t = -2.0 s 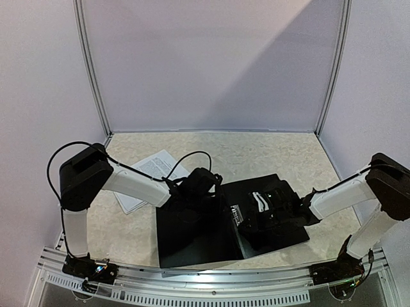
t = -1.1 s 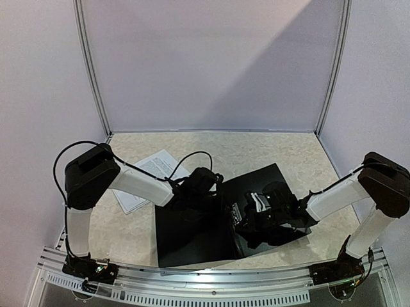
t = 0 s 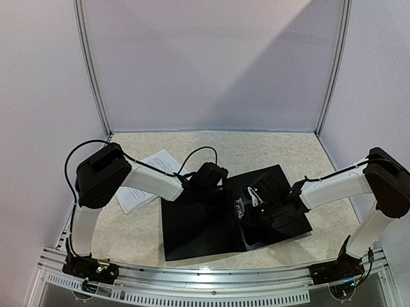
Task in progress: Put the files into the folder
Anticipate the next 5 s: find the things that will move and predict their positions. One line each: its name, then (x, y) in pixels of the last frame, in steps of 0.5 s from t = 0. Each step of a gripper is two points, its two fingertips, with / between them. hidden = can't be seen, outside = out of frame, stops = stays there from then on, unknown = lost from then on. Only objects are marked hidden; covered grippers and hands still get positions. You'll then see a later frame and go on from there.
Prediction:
robot's left gripper: (232, 202)/(233, 202) (232, 201)/(233, 201) (230, 202)/(234, 201) (225, 175)/(233, 178) (230, 206)/(236, 215) (229, 203)/(235, 210) (231, 189)/(236, 195) (224, 186)/(231, 191) (206, 162)/(219, 169) (150, 145)/(163, 146) (156, 146)/(167, 148)
robot's right gripper: (243, 222)/(243, 222) (241, 218)/(241, 218) (233, 204)/(240, 205) (256, 181)/(268, 181) (277, 200)/(293, 199) (279, 217)/(293, 216) (276, 217)/(288, 217) (276, 222)/(286, 223) (277, 223)/(288, 223) (272, 204)/(284, 204) (265, 193)/(277, 194)

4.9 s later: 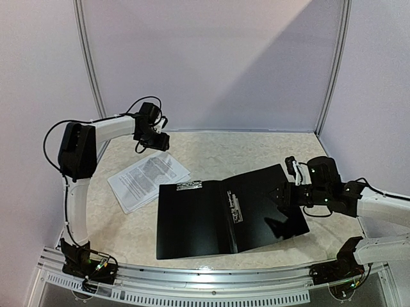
fully printed paper sheet: (147, 180) (147, 180) (148, 180) (148, 181) (147, 172) (146, 161) (141, 134) (164, 129) (190, 131) (196, 130) (196, 128)
robot's left gripper: (156, 145)/(167, 148) (151, 140)/(162, 142) (159, 149)/(166, 150) (161, 151)/(163, 150) (164, 146)/(164, 146) (162, 144)/(162, 144) (150, 93)/(150, 93) (180, 79)/(180, 79) (203, 86)/(203, 86) (192, 65)/(192, 65) (191, 65)/(191, 65)
robot's right gripper: (266, 194)/(278, 194) (266, 192)/(278, 193) (267, 195)/(280, 196) (268, 200)/(280, 201) (268, 205)/(281, 207) (268, 206)/(280, 207) (267, 206)/(279, 207) (264, 199)/(276, 199) (261, 176)/(271, 174) (243, 172)/(248, 164) (224, 157)/(226, 148)

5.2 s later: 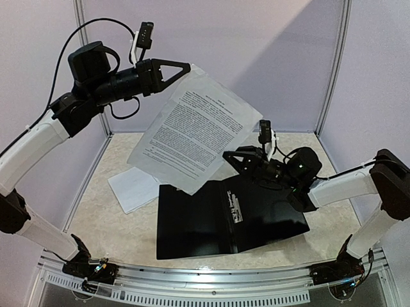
fully printed paper sheet: (194, 130) (210, 162) (226, 193) (257, 208) (269, 208) (268, 205) (266, 202) stops
robot's left gripper: (189, 66)/(189, 66) (182, 82)/(191, 83) (159, 122)/(178, 127) (148, 137)/(166, 142) (152, 140)/(169, 143) (153, 140)/(169, 143) (153, 140)/(169, 143) (154, 141)/(170, 144) (154, 141)/(170, 144) stops
robot's right gripper: (224, 154)/(224, 151) (220, 162)/(220, 162) (239, 178)/(239, 178) (278, 196)/(278, 196) (289, 195)/(289, 195) (287, 184)/(287, 184) (283, 182)/(283, 182) (277, 185)/(281, 182) (282, 188)/(283, 187) (281, 177)/(281, 177) (280, 182)/(280, 182)

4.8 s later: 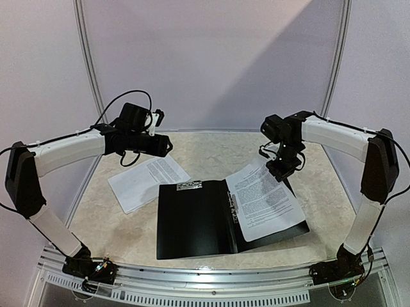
robot's left gripper: (157, 144)/(171, 147) (155, 144)/(170, 147) (156, 145)/(170, 147) (153, 146)/(168, 148) (136, 147)/(153, 150) (118, 174)/(131, 169) (111, 183)/(122, 174) (109, 199)/(119, 191) (118, 201)/(127, 195) (121, 195)/(128, 191) (122, 191)/(129, 186)
robot's right gripper: (279, 180)/(279, 180) (281, 184)/(282, 184) (280, 186)/(288, 181) (283, 173)/(298, 165) (278, 161)/(302, 157) (267, 172)/(286, 169) (259, 182)/(277, 178) (256, 189)/(273, 185) (253, 192)/(270, 187) (251, 193)/(268, 189) (250, 196)/(266, 191)

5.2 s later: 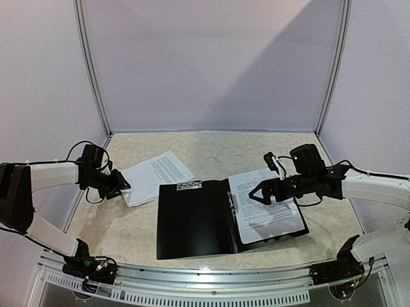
robot's left gripper: (123, 192)/(130, 187) (128, 201)/(135, 195) (129, 193)/(136, 187) (120, 173)/(128, 167) (136, 199)/(145, 192) (145, 205)/(154, 196) (146, 202)/(155, 194) (138, 164)/(150, 158) (123, 159)/(136, 155) (130, 169)/(141, 166) (131, 171)/(142, 167)
robot's right gripper: (249, 196)/(266, 191) (248, 198)/(265, 193) (247, 199)/(264, 195) (246, 202)/(263, 197) (244, 204)/(261, 199) (243, 204)/(260, 199) (242, 205)/(259, 200) (232, 195)/(250, 190) (199, 172)/(215, 173) (183, 163)/(197, 166) (185, 165)/(199, 168)

